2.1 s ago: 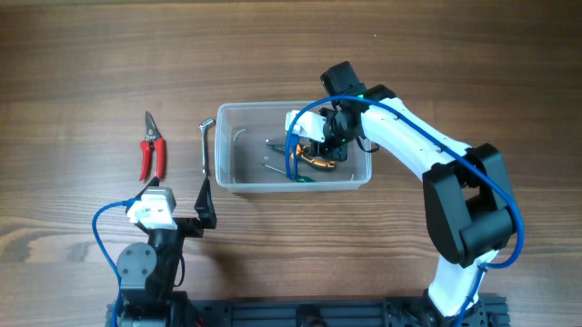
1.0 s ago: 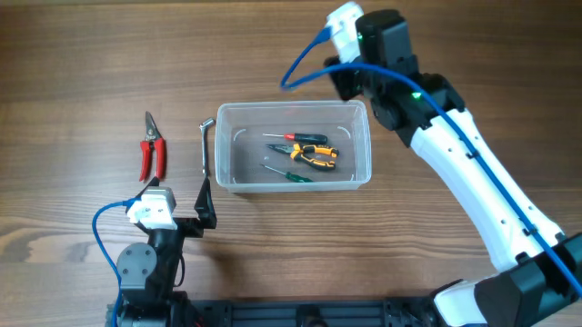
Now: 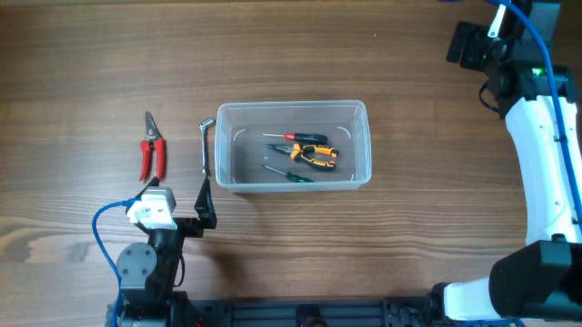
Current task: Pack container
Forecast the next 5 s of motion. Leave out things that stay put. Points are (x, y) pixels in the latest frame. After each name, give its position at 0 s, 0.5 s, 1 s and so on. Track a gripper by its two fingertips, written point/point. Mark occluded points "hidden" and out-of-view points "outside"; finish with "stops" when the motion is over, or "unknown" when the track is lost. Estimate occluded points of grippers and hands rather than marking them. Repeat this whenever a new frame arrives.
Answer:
robot's left gripper: (159, 178)/(206, 179) (159, 178)/(206, 179) (153, 175)/(199, 173) (142, 125)/(193, 119) (138, 125)/(189, 119) (136, 155)/(179, 142) (137, 145)/(179, 133) (124, 144)/(166, 130) (134, 155)/(173, 142) (139, 153)/(177, 140) (148, 150)/(186, 144)

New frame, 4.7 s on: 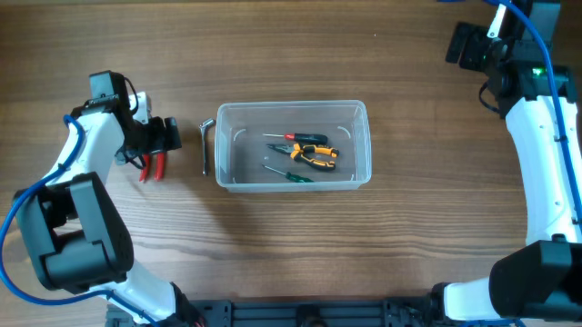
red-handled pruning shears: (153, 148) (153, 148) (153, 148) (154, 148) (155, 148) (156, 148) (165, 147) (165, 147) (157, 145) (150, 143) (148, 143)
robot's left gripper: (142, 151)/(180, 141) (140, 152)/(180, 145) (109, 167)/(149, 151) (111, 160)/(150, 146) (118, 162)/(158, 153) (120, 161)/(160, 153) (130, 157)/(170, 151) (130, 156)/(170, 150) (130, 159)/(168, 143) (116, 171)/(146, 143) (137, 167)/(151, 145)

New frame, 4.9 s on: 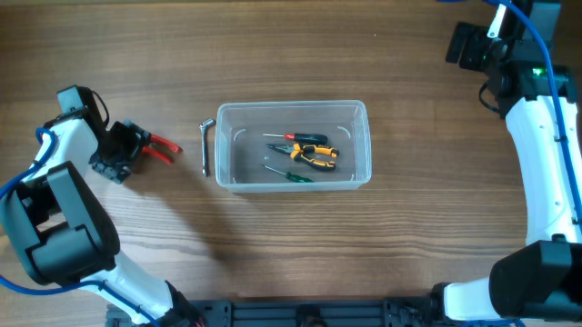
red-handled pruning shears: (148, 143) (148, 142) (148, 142) (143, 146) (141, 145) (140, 145) (117, 116) (140, 69) (230, 69) (287, 97) (293, 122)
robot's left gripper: (133, 170)/(149, 144) (143, 173)/(162, 144) (136, 178)/(156, 147) (139, 172)/(150, 153) (145, 158)/(145, 157) (144, 157)/(144, 156) (120, 124)/(121, 124) (132, 75)/(133, 74) (235, 68)/(237, 69) (280, 95)/(281, 97) (286, 120)/(286, 120)

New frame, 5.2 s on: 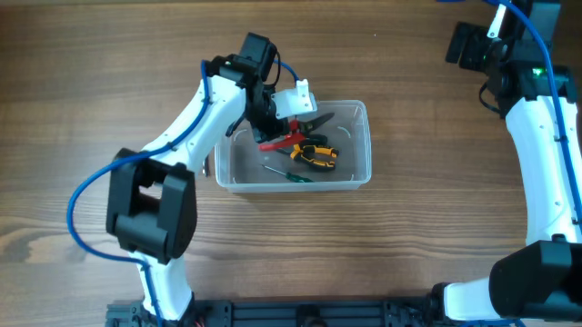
red-handled pruning shears: (294, 132) (296, 141) (298, 151) (299, 156) stops
robot's left gripper: (287, 130)/(287, 130) (295, 142)/(296, 147) (294, 140)/(296, 148) (286, 84)/(291, 93) (163, 106)/(175, 106) (162, 134)/(179, 128) (187, 151)/(192, 150) (201, 139)/(213, 138) (207, 138)/(217, 138) (202, 144)/(213, 143) (195, 144)/(210, 141)

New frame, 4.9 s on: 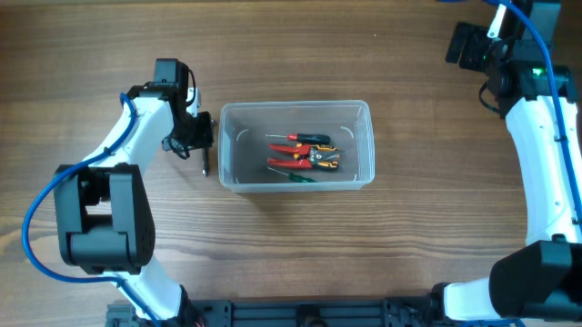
silver L-shaped socket wrench: (206, 144) (206, 144) (206, 144) (206, 144) (206, 144) (206, 144) (200, 145) (198, 145) (182, 132) (167, 87) hidden
robot's left gripper: (196, 144)/(210, 142) (196, 145)/(210, 142) (197, 148)/(213, 145) (198, 145)/(212, 142) (197, 146)/(212, 143) (197, 146)/(207, 144) (198, 146)/(203, 145) (198, 146)/(199, 146) (186, 139)/(186, 139) (162, 80)/(162, 80) (254, 74)/(254, 74)

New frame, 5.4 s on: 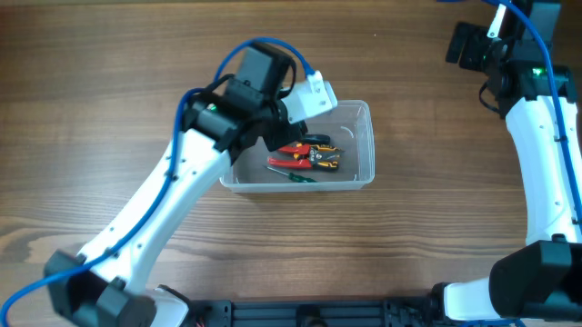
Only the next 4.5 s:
silver L-shaped socket wrench: hidden (289, 146) (290, 163) stops
robot's left gripper: (300, 115)/(300, 115) (298, 150)/(298, 150) (294, 152)/(297, 162) (303, 106)/(307, 118) outside (123, 0)/outside (125, 10)/(190, 2) (82, 14)/(158, 4) outside/(84, 145) (84, 181)/(131, 158)

